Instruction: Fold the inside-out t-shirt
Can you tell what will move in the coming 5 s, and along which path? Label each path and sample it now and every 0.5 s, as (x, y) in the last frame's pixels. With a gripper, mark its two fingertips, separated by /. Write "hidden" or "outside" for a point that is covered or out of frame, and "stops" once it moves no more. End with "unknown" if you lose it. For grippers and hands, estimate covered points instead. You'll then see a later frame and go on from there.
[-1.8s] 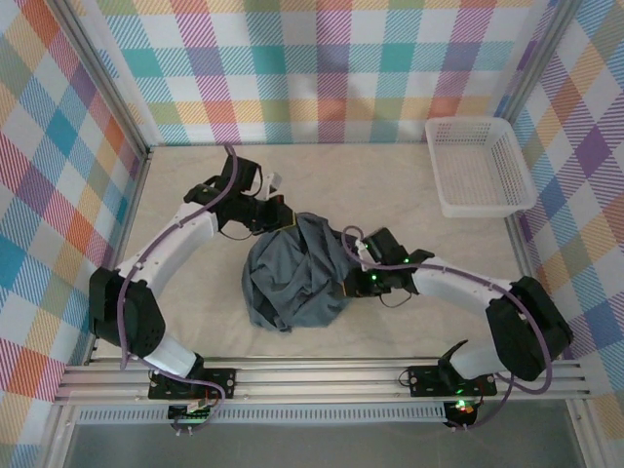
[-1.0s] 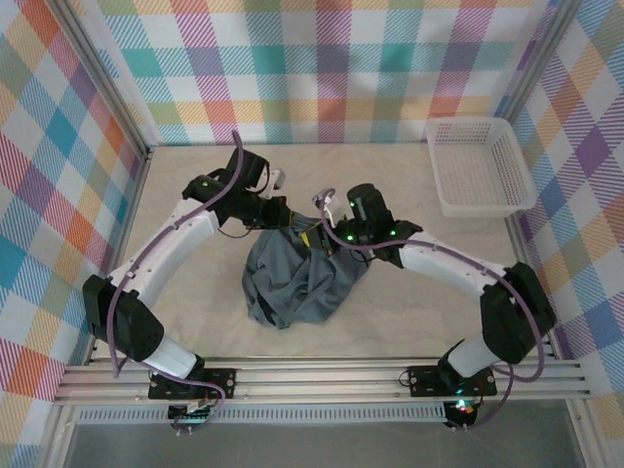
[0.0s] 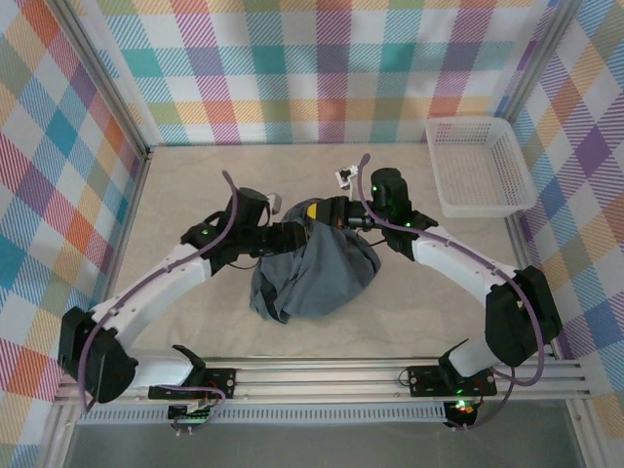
robot's left gripper: (286, 241)/(303, 237) (302, 224)/(302, 224) (301, 208)/(301, 208) (289, 203)/(290, 203) (265, 209)/(284, 204) (285, 222)/(303, 228) (309, 219)/(309, 219) (312, 206)/(312, 206) (315, 207)/(315, 207) (314, 205)/(314, 205) (306, 210)/(317, 210)
robot's right gripper: (309, 211)/(309, 211) (331, 210)/(331, 210) (334, 229)/(348, 225) (310, 226)/(310, 226) (315, 224)/(315, 224) (319, 222)/(319, 222) (319, 224)/(320, 223) (344, 228)/(352, 230) (340, 197)/(351, 193) (329, 198)/(334, 211) (327, 198)/(327, 198)

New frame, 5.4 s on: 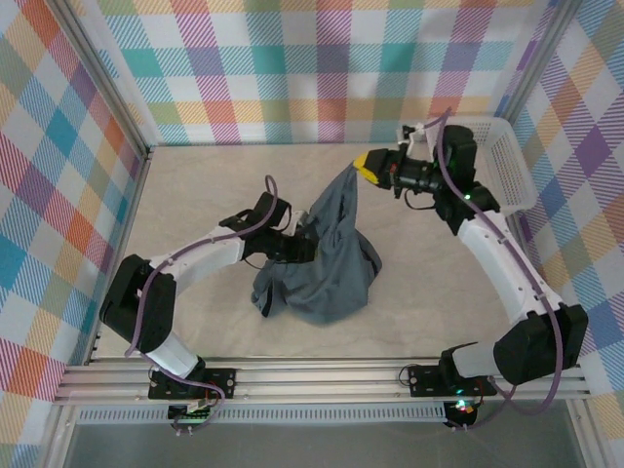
robot's left gripper: (308, 256)/(314, 256) (294, 225)/(311, 225) (332, 217)/(343, 219) (337, 199)/(337, 199) (341, 206)/(341, 206) (342, 207)/(342, 207) (334, 198)/(334, 198) (307, 202)/(319, 199) (322, 204)/(339, 212) (315, 202)/(330, 207) (339, 196)/(339, 195)
robot's right gripper: (355, 163)/(355, 164) (367, 180)/(367, 180) (367, 182)/(367, 182) (377, 188)/(381, 194) (367, 219)/(379, 227) (357, 203)/(372, 206) (360, 196)/(361, 196) (358, 188)/(358, 188) (358, 188)/(358, 188) (356, 189)/(356, 189) (372, 200)/(379, 205)

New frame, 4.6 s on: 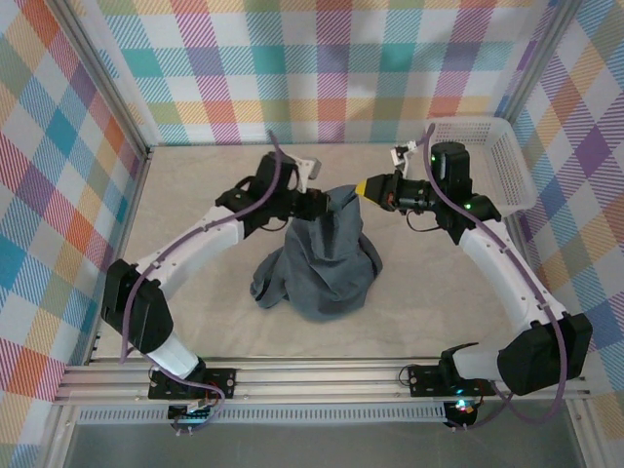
robot's left gripper: (324, 202)/(325, 202) (339, 198)/(339, 197) (339, 194)/(339, 194) (338, 195)/(338, 195) (337, 197)/(338, 197) (328, 204)/(328, 204) (281, 199)/(298, 196) (312, 220)/(329, 218) (304, 223)/(305, 223) (302, 212)/(302, 211) (309, 214)/(309, 214)
robot's right gripper: (358, 189)/(359, 190) (377, 202)/(386, 205) (356, 207)/(368, 207) (342, 217)/(359, 225) (363, 222)/(365, 223) (356, 209)/(356, 209) (352, 210)/(352, 210) (351, 214)/(351, 214) (358, 216)/(358, 216) (369, 239)/(375, 244) (345, 235)/(363, 231)

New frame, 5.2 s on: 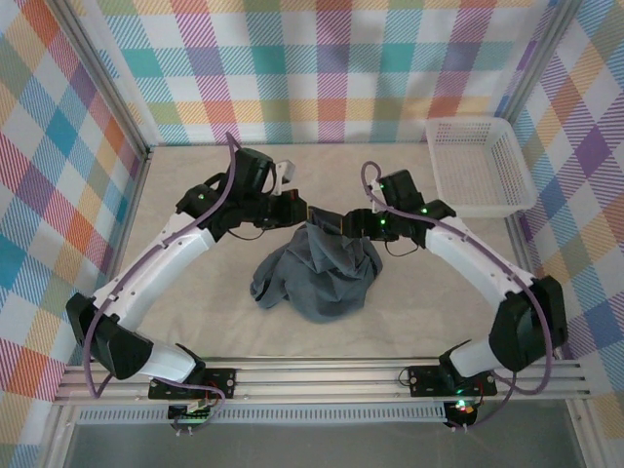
dark grey t-shirt: (319, 267) (318, 264) (314, 242) (318, 243) (327, 267) (325, 271) (323, 271) (322, 270) stops
robot's left gripper: (307, 214)/(307, 214) (290, 212)/(290, 212) (266, 137)/(266, 137) (289, 162)/(289, 162) (341, 279)/(355, 287) (272, 233)/(288, 229) (272, 241)/(288, 237) (272, 241)/(288, 237) (272, 242)/(288, 237) (269, 247)/(286, 243) (276, 285)/(298, 282)
robot's right gripper: (345, 228)/(366, 230) (374, 243)/(374, 243) (365, 169)/(365, 169) (383, 195)/(384, 196) (416, 254)/(437, 263) (369, 302)/(381, 302) (357, 323)/(370, 318) (354, 317)/(361, 315) (360, 316)/(360, 316) (357, 286)/(357, 286) (367, 251)/(367, 251)

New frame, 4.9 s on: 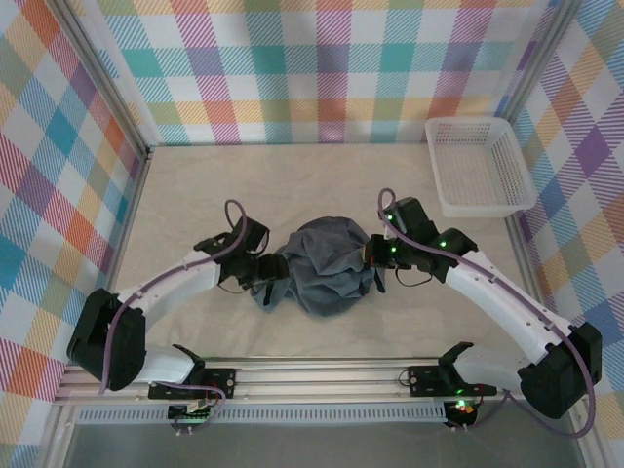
dark grey t-shirt: (319, 268) (319, 267) (319, 266) (319, 264) (327, 261) (323, 234) (236, 177) (279, 201) (316, 244) stops
robot's left gripper: (264, 279)/(285, 273) (317, 261)/(347, 268) (300, 231)/(301, 231) (290, 225)/(294, 225) (255, 264)/(280, 260) (267, 246)/(267, 246) (181, 79)/(181, 79) (277, 63)/(280, 63) (258, 182)/(280, 176) (228, 311)/(251, 300) (248, 290)/(248, 289)
robot's right gripper: (368, 253)/(368, 253) (355, 234)/(355, 234) (369, 226)/(369, 226) (378, 225)/(378, 225) (399, 216)/(399, 216) (399, 189)/(399, 189) (353, 194)/(353, 194) (379, 163)/(379, 163) (419, 215)/(419, 215) (402, 216)/(402, 216) (404, 211)/(404, 211)

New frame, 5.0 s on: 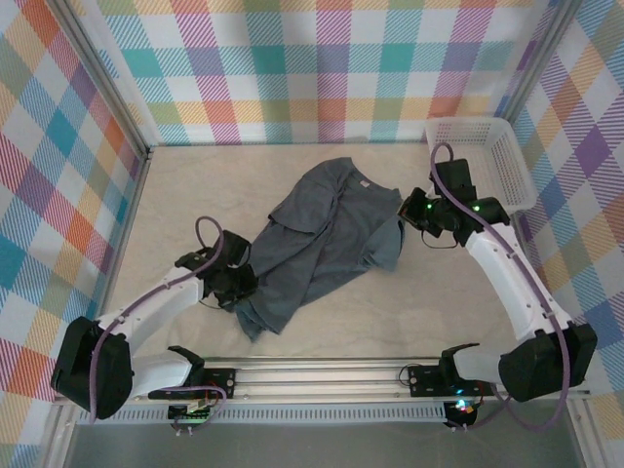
dark grey t-shirt: (315, 244) (332, 249) (349, 254) (347, 261) (347, 261) (345, 259) (343, 258) (343, 257) (343, 257) (343, 257) (338, 196)
robot's left gripper: (248, 290)/(248, 290) (207, 212)/(207, 211) (219, 216)/(226, 211) (253, 225)/(270, 221) (259, 235)/(261, 235) (245, 175)/(249, 174) (233, 227)/(246, 215) (239, 254)/(250, 242) (245, 240)/(252, 231) (251, 239)/(252, 237) (222, 147)/(222, 147)
robot's right gripper: (404, 211)/(404, 212) (506, 149)/(507, 149) (463, 183)/(463, 183) (434, 202)/(434, 202) (431, 203)/(431, 203) (432, 201)/(432, 202) (429, 205)/(429, 205) (427, 203)/(427, 203) (427, 204)/(427, 204) (426, 204)/(427, 204) (456, 119)/(456, 119)

